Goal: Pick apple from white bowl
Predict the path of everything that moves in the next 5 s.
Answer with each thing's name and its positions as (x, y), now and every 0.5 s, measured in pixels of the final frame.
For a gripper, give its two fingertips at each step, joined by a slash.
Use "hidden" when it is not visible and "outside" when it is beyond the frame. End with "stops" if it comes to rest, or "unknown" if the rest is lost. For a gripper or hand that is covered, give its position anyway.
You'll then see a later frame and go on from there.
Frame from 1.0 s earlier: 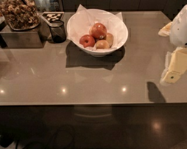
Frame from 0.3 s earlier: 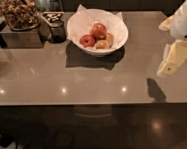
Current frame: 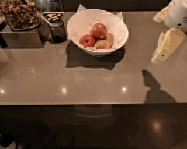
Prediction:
robot gripper: (154, 61)/(155, 19) (148, 49)/(149, 13) (133, 42)/(135, 16) (134, 37)/(138, 10) (124, 37)/(128, 13) (114, 35)/(117, 16) (113, 32)/(115, 21) (110, 35)/(111, 22) (105, 40)/(107, 25) (101, 39)/(102, 25) (98, 35)/(98, 24)

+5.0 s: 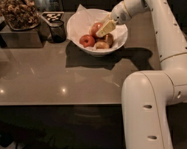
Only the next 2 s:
red apple with sticker: (99, 31) (98, 29) (101, 30) (108, 27) (116, 23)
robot gripper: (98, 35)/(98, 24) (97, 33)/(97, 23) (100, 34)/(101, 24) (108, 30)/(108, 21) (117, 26)/(116, 17)

